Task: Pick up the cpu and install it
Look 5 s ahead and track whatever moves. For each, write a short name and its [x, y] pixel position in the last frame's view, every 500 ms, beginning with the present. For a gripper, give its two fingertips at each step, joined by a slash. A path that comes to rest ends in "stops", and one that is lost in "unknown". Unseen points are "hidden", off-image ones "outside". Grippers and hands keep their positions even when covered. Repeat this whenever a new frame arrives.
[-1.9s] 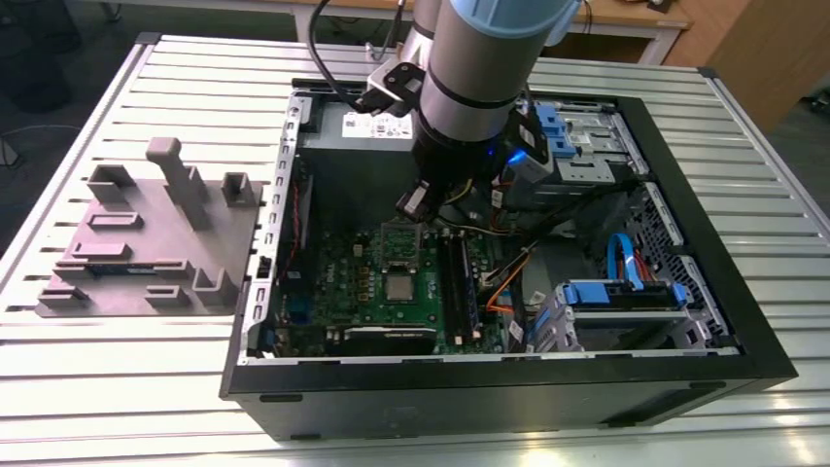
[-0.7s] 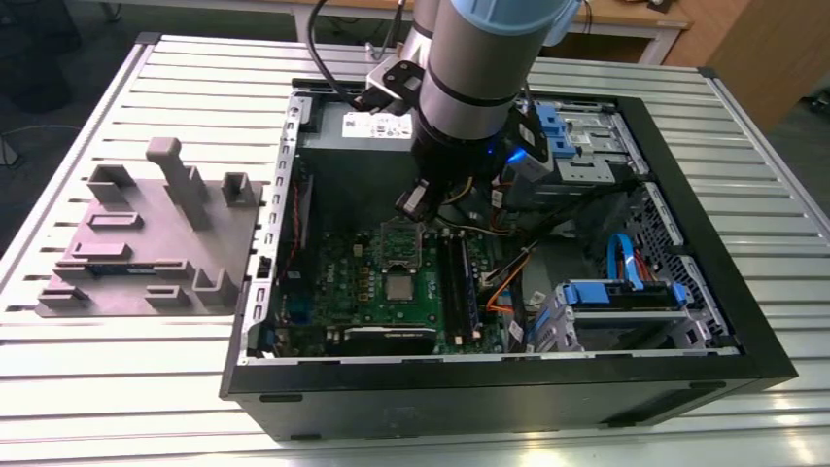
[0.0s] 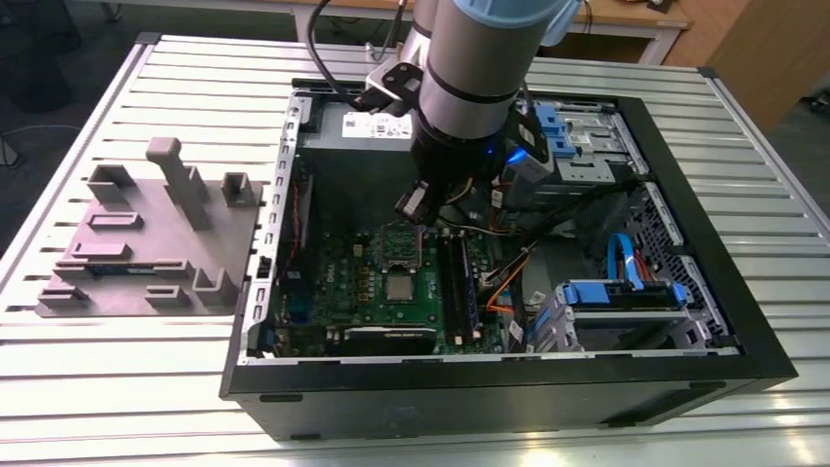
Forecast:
metal CPU socket retention frame: [399, 245] [399, 247] [399, 248] [399, 250] [399, 251] [399, 253] [399, 254] [399, 258] [399, 269] [399, 279] [399, 288]
gripper: [431, 222]/[431, 222] [430, 224]/[429, 224] [429, 227]/[429, 227] [429, 228]/[429, 228] [429, 232]/[429, 232] [429, 232]/[429, 232] [428, 231]/[428, 231] [428, 233]/[428, 233] [427, 237]/[427, 237] [427, 241]/[427, 241] [426, 244]/[426, 244]

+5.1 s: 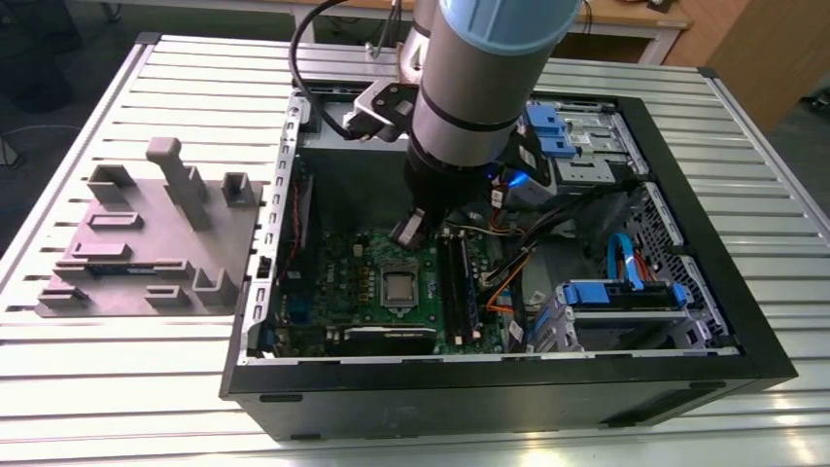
gripper: [426, 244]/[426, 245] [421, 246]/[421, 246] [416, 251]/[416, 251] [413, 258]/[413, 258] [411, 259]/[411, 259] [411, 259]/[411, 259] [411, 259]/[411, 259] [415, 259]/[415, 259] [425, 257]/[425, 258] [431, 252]/[431, 252] [433, 248]/[433, 248]

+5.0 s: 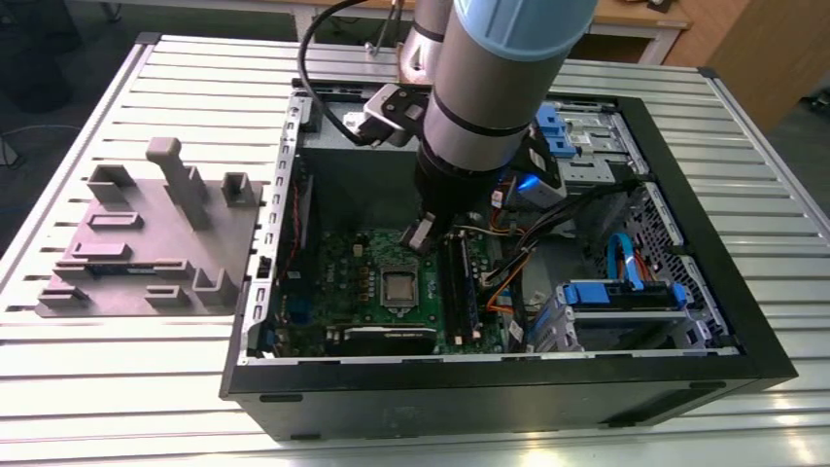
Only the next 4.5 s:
gripper: [433, 248]/[433, 248] [436, 244]/[436, 244] [440, 239]/[440, 239] [441, 233]/[441, 233] [442, 231]/[442, 231] [445, 231]/[444, 231] [444, 228]/[444, 228] stops

